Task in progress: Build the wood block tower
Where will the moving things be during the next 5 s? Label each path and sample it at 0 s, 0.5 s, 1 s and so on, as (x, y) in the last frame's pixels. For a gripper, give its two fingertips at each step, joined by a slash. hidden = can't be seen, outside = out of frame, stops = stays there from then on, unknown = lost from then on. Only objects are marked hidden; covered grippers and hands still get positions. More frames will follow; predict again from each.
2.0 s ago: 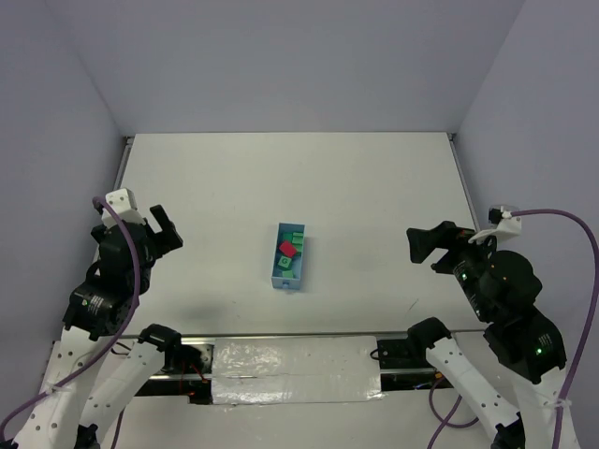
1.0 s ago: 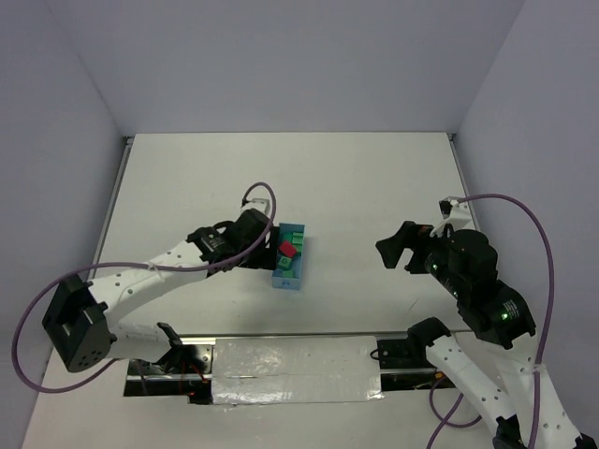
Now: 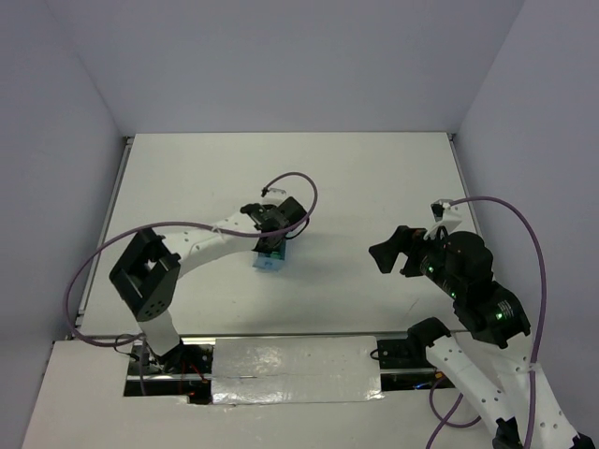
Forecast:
blue plastic box: (272, 241) (251, 214) (260, 217) (260, 220) (260, 221) (260, 221) (259, 221) (266, 216) (284, 219) (265, 215) (225, 175)
green cube: (275, 256) hidden hidden hidden hidden hidden hidden hidden (304, 240) (309, 241) (310, 241)
dark green flat block: hidden hidden hidden hidden hidden hidden hidden hidden (328, 210) (345, 210) (347, 210)
robot's left gripper: (257, 244)/(257, 244) (241, 218)/(241, 218) (255, 222)/(269, 234) (258, 213)/(285, 223) (239, 208)/(268, 208) (247, 213)/(274, 214) (248, 215)/(271, 217) (246, 201)/(271, 205) (273, 207)/(296, 215) (251, 206)/(276, 210) (207, 177)/(224, 165)

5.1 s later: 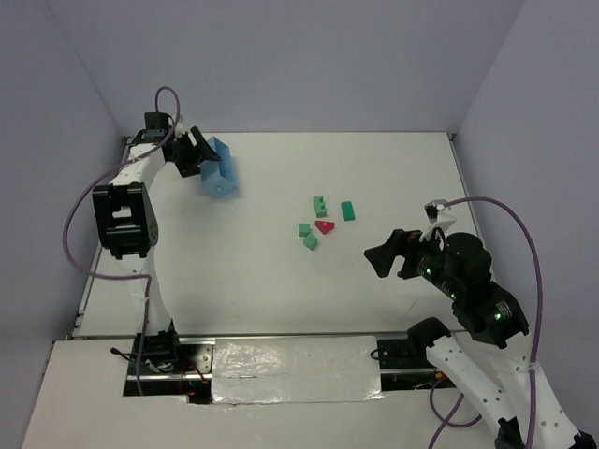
blue plastic box: (218, 167) (197, 168) (184, 172) (184, 172) (183, 169) (174, 169) (165, 169) (158, 169) stops
robot's left gripper: (204, 171)/(219, 159) (175, 170)/(195, 157) (160, 163)/(179, 154) (164, 168)/(174, 164) (163, 170)/(163, 170) (150, 170)/(150, 170) (150, 159)/(150, 159) (147, 157)/(154, 157) (148, 127)/(183, 121) (270, 205)/(300, 209) (291, 210)/(316, 215)
robot's right gripper: (365, 251)/(394, 247) (358, 252)/(385, 247) (356, 254)/(382, 248) (356, 256)/(382, 250) (353, 259)/(379, 252) (348, 261)/(374, 253) (346, 262)/(371, 254) (344, 263)/(370, 255) (351, 255)/(380, 249) (359, 252)/(388, 252) (358, 259)/(387, 258)

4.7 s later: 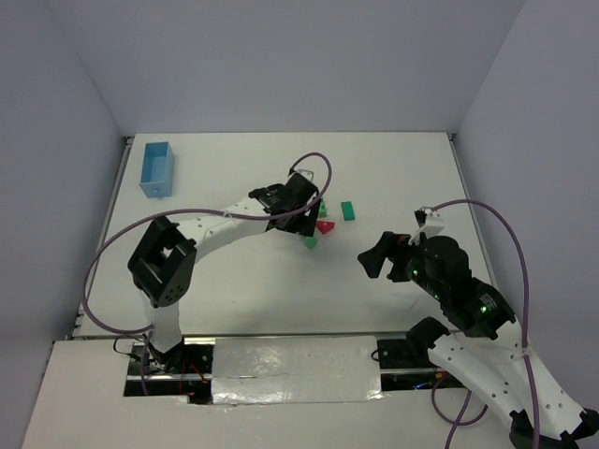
green cube: (304, 230) (298, 226) (292, 223) (282, 218) (251, 203) (237, 197) hidden hidden (238, 197) stops
robot's left gripper: (278, 221)/(306, 228) (291, 215)/(314, 220) (296, 226)/(310, 229) (270, 211)/(280, 211) (230, 191)/(239, 190) (227, 203)/(247, 201) (232, 188)/(260, 187) (300, 227)/(326, 240) (303, 233)/(320, 244) (310, 239)/(316, 244) (291, 236)/(298, 251)

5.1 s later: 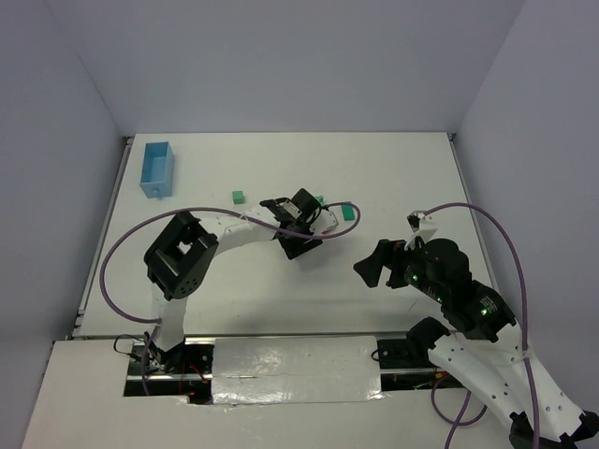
green cube: hidden (298, 242) (298, 242) hidden (297, 242) (290, 233) (265, 198) (254, 187) (254, 196) stops
robot's left gripper: (286, 233)/(296, 254) (273, 212)/(301, 223) (296, 238)/(320, 234) (289, 247)/(308, 242) (288, 243)/(304, 239) (290, 237)/(300, 236) (245, 191)/(255, 191) (250, 184)/(260, 184) (249, 193)/(259, 193) (247, 195)/(257, 196) (244, 193)/(258, 193)

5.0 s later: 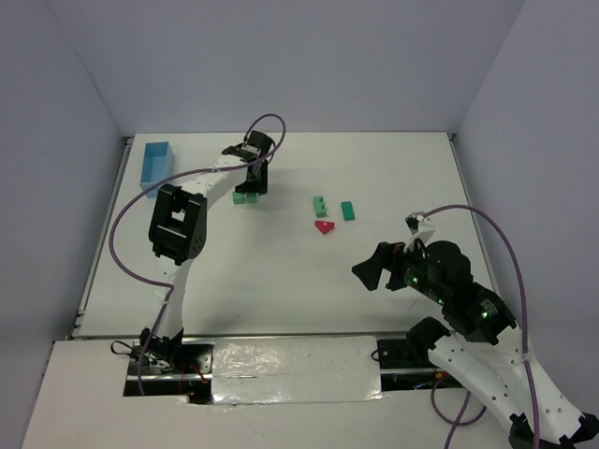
robot's left gripper: (244, 193)/(258, 193) (243, 189)/(269, 189) (225, 188)/(254, 185) (227, 190)/(254, 188) (229, 196)/(256, 194) (230, 196)/(257, 194) (232, 195)/(257, 193) (234, 194)/(258, 192) (233, 199)/(257, 197) stops

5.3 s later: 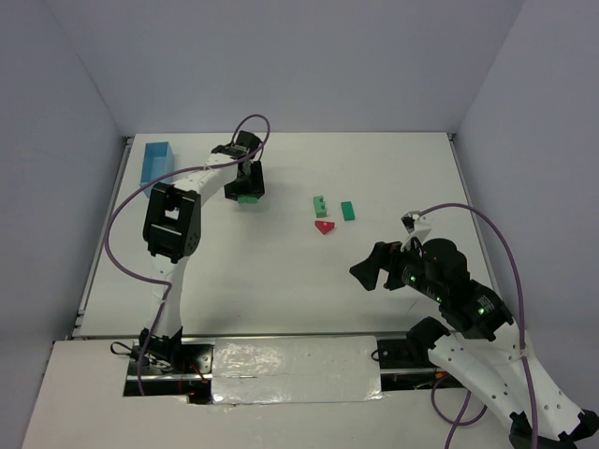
robot's left gripper: (236, 199)/(257, 197) (233, 203)/(260, 199) (232, 204)/(256, 201) (250, 207)/(250, 207) (254, 206)/(254, 206) (255, 208)/(255, 208) (255, 206)/(255, 206) (253, 205)/(253, 205) (253, 204)/(253, 204) (254, 209)/(257, 209) (238, 190)/(269, 188)

